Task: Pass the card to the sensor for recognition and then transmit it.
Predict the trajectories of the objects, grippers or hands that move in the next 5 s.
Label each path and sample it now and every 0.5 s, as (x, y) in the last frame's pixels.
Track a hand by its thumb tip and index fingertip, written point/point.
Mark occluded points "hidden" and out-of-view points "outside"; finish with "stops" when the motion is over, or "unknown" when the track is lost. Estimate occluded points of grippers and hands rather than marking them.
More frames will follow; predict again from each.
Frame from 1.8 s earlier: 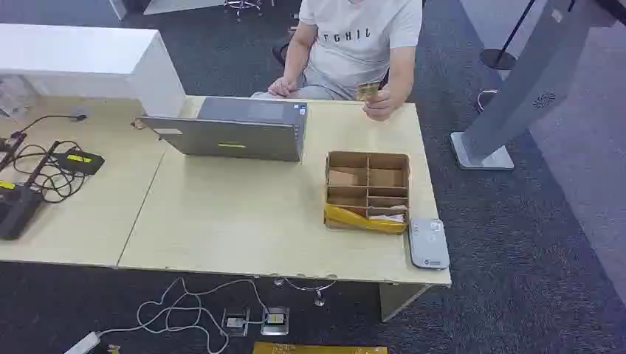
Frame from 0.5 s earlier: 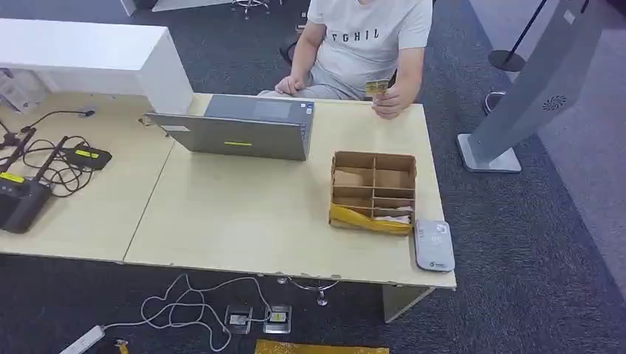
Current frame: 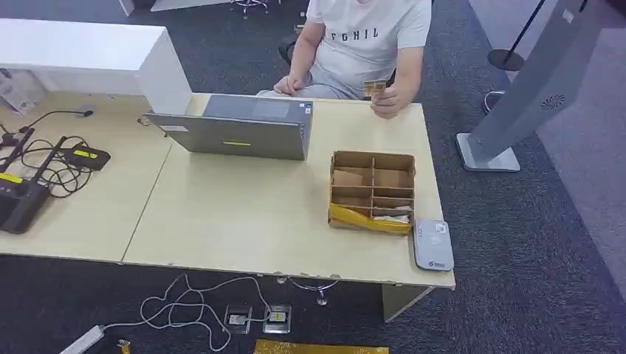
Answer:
gold card: (375, 88) (387, 84) (453, 107) (467, 131) (469, 131) (472, 126) (473, 128) (488, 180) (475, 220) (455, 246) (438, 256)
robot hand: outside (510, 119)/(544, 46) (475, 119)/(495, 67) (463, 135)/(471, 87) (466, 138)/(468, 118) (469, 133)/(468, 123) (472, 133)/(468, 125) (488, 185)/(483, 177) (478, 225)/(474, 219) (458, 251)/(453, 245) (440, 260)/(435, 254)
human hand on the right: (382, 91)/(372, 97) (393, 90)/(381, 95) (445, 110)/(465, 106) (456, 130)/(478, 127) (458, 132)/(482, 128) (448, 132)/(471, 121) (363, 96)/(358, 106) (353, 100)/(351, 110) stops

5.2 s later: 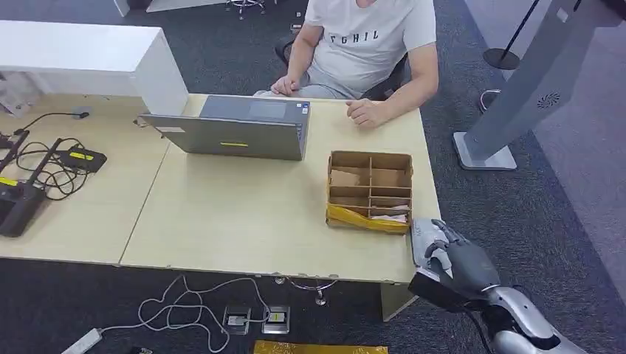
gold card: (431, 259) (427, 260) (427, 259) (430, 258) (446, 236) (471, 191) (456, 175) (441, 159) (428, 147) (428, 146) (371, 114)
robot hand: (433, 262)/(427, 256) (429, 264)/(423, 258) (430, 262)/(423, 257) (434, 261)/(427, 256) (451, 239)/(444, 233) (476, 194)/(471, 187) (462, 179)/(457, 171) (448, 163)/(442, 155) (435, 151)/(430, 142) (431, 153)/(427, 141) (430, 160)/(437, 124)
human hand on the right: (349, 102)/(347, 112) (349, 102)/(347, 112) (349, 102)/(347, 112) (349, 102)/(347, 112) (350, 100)/(348, 111) (355, 100)/(356, 111) (381, 110)/(384, 122) (407, 120)/(412, 134) (428, 129)/(435, 143) (428, 135)/(437, 143) (376, 109)/(378, 115)

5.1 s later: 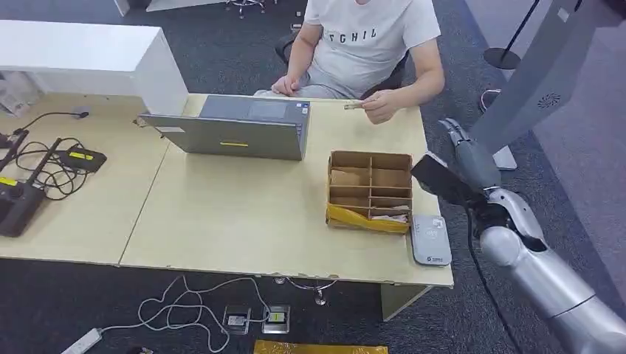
gold card: (357, 106) (357, 113) (357, 119) stops
robot hand: (430, 161)/(439, 120) (441, 175)/(448, 131) (452, 188)/(457, 142) (445, 209)/(452, 157) (426, 234)/(436, 175) (403, 246)/(414, 188) (393, 246)/(402, 189) (387, 243)/(397, 186) (381, 239)/(390, 183) (379, 236)/(387, 182) (378, 235)/(385, 180)
human hand on the left: (295, 87)/(291, 95) (302, 51)/(302, 56) (308, 15)/(313, 17) (311, 1)/(318, 2) stops
human hand on the right: (363, 103)/(363, 108) (360, 109)/(360, 116) (358, 115)/(356, 124) stops

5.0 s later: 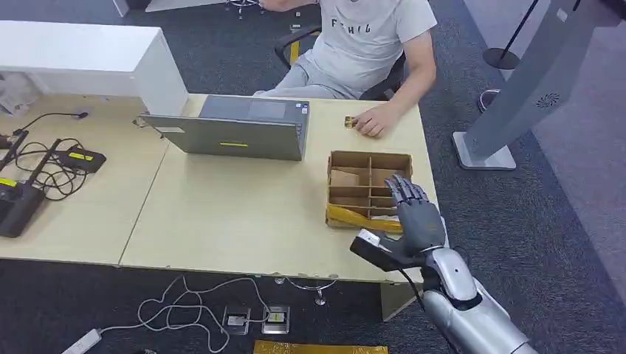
brown card: (389, 207) (389, 207) (389, 207) (389, 207) (389, 205) (390, 206) (390, 205) (396, 193) (407, 164) (409, 158) (412, 154)
robot hand: (378, 235)/(385, 180) (376, 232)/(383, 179) (376, 230)/(384, 178) (382, 224)/(389, 182) (394, 208)/(398, 199) (395, 208)/(399, 199) (395, 208)/(399, 198) (403, 193)/(404, 184) (415, 163)/(409, 156) (416, 155)/(410, 147) (420, 151)/(414, 143)
human hand on the left: (309, 0)/(317, 1) (309, 0)/(317, 1) outside outside outside (311, 19)/(313, 23) (304, 83)/(300, 91) (311, 89)/(308, 96) stops
human hand on the right: (357, 117)/(355, 127) (357, 117)/(355, 127) (357, 117)/(355, 127) (357, 117)/(355, 127) (357, 117)/(355, 127) (357, 117)/(355, 127) (357, 117)/(355, 127) (357, 117)/(355, 127) (363, 114)/(363, 125) (385, 98)/(391, 111) (408, 135)/(424, 142)

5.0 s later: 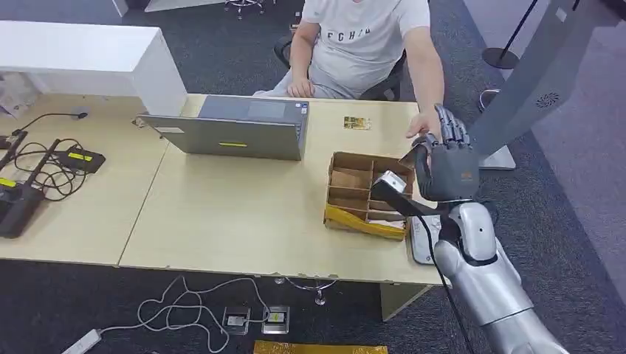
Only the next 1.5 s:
brown card: (412, 154) (414, 150) (409, 139) (373, 97)
robot hand: (420, 151)/(414, 143) (423, 148)/(417, 139) (413, 152)/(423, 120) (404, 161)/(430, 105)
human hand on the right: (408, 135)/(424, 142) (414, 140)/(426, 148) (413, 131)/(421, 143) (366, 96)/(370, 106)

